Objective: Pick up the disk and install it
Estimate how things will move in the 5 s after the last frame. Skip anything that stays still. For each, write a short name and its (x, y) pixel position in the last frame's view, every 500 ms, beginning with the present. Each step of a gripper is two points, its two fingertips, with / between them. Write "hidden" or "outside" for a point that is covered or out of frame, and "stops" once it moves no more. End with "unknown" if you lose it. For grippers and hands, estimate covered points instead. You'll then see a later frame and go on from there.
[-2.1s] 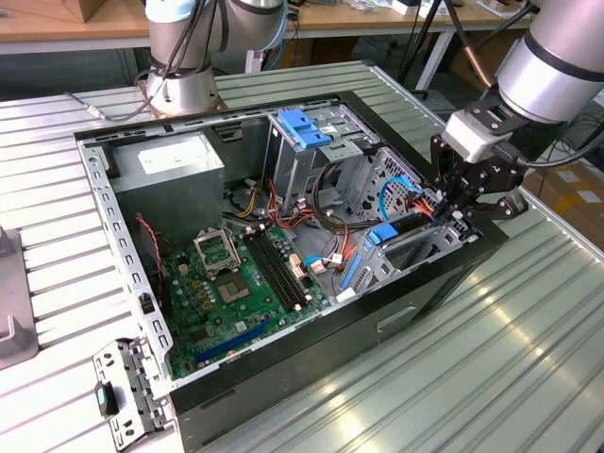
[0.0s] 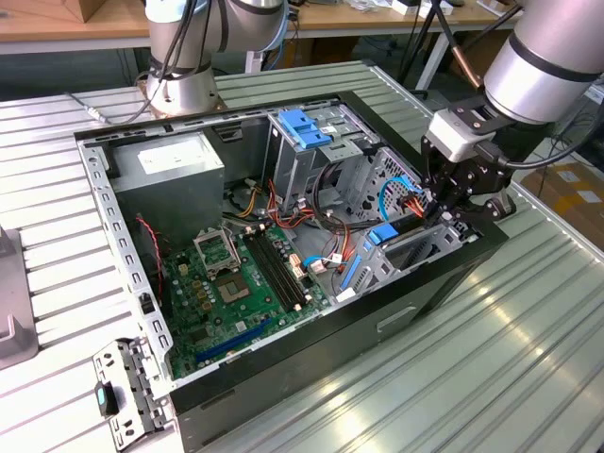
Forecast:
multicolored power cable with black connector: (413, 204) (409, 202) (404, 201) (402, 201) stops
gripper: (431, 214)/(435, 219) (425, 211)/(429, 215) (421, 207)/(424, 212) (418, 206)/(422, 210) (417, 207)/(421, 211) (416, 207)/(419, 211) (415, 208)/(419, 212) (415, 208)/(418, 212) (411, 203)/(414, 207) (412, 203)/(415, 208) (415, 206)/(418, 211)

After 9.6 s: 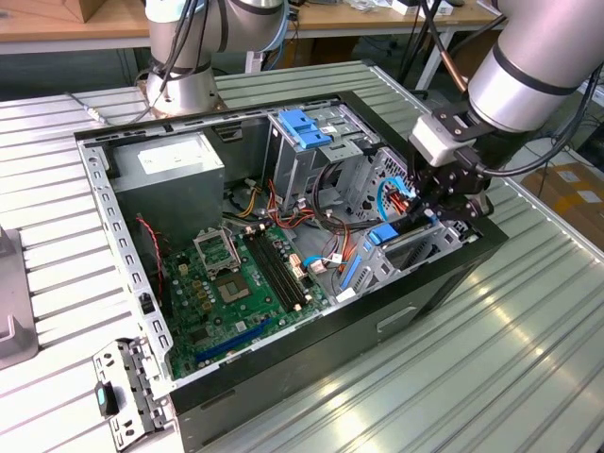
gripper: (416, 213)/(419, 217) (416, 213)/(420, 218) (415, 211)/(421, 220) (415, 206)/(425, 219) (417, 201)/(426, 213) (424, 205)/(424, 206) (424, 207)/(424, 207) (423, 209)/(423, 209) (422, 210)/(422, 210) (423, 208)/(423, 208) (426, 204)/(426, 204)

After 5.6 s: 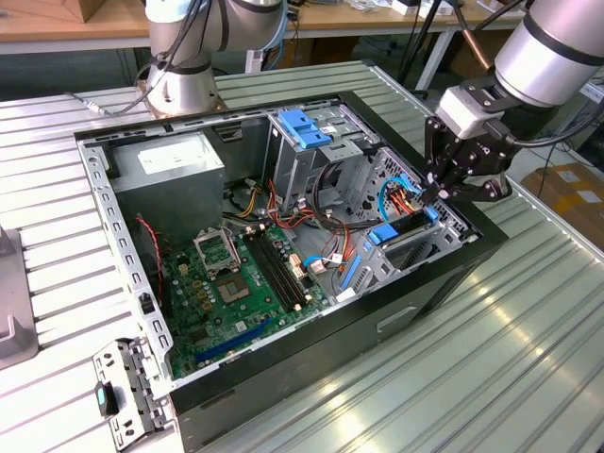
gripper: (434, 198)/(434, 198) (441, 192)/(441, 193) (441, 192)/(441, 192) (441, 192)/(441, 193) (439, 190)/(443, 195) (433, 183)/(449, 202) (431, 181)/(449, 204) (430, 180)/(449, 203) (428, 179)/(447, 201) (422, 181)/(441, 204) (419, 184)/(438, 207)

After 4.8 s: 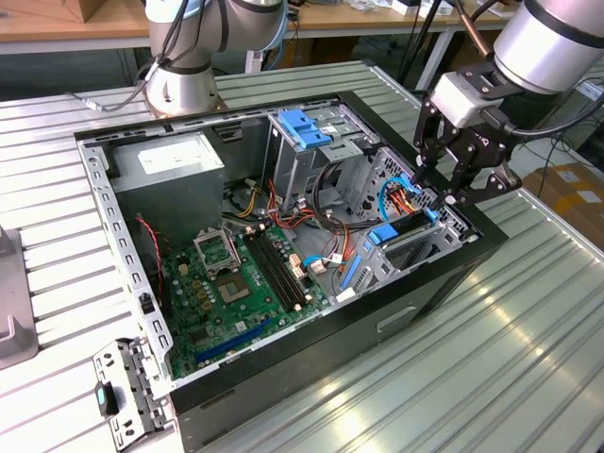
gripper: (421, 182)/(439, 206) (417, 185)/(436, 208) (414, 186)/(432, 209) (412, 186)/(430, 209) (411, 187)/(429, 211) (411, 187)/(429, 211) (414, 193)/(425, 207) (419, 199)/(420, 200) (419, 200)/(420, 200) (420, 199)/(420, 199) (422, 190)/(422, 191)

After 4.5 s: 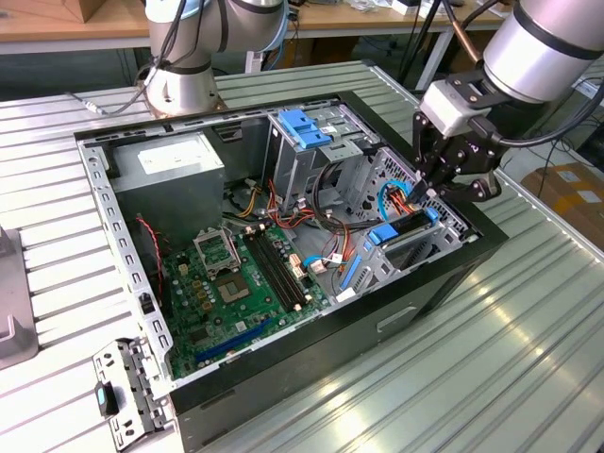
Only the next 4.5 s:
gripper: (420, 199)/(420, 199) (422, 190)/(422, 191) (420, 181)/(420, 181) (419, 179)/(419, 180) (419, 179)/(419, 180) (416, 175)/(422, 184) (421, 180)/(427, 189) (425, 184)/(431, 193) (426, 187)/(432, 197) (425, 191)/(431, 200)

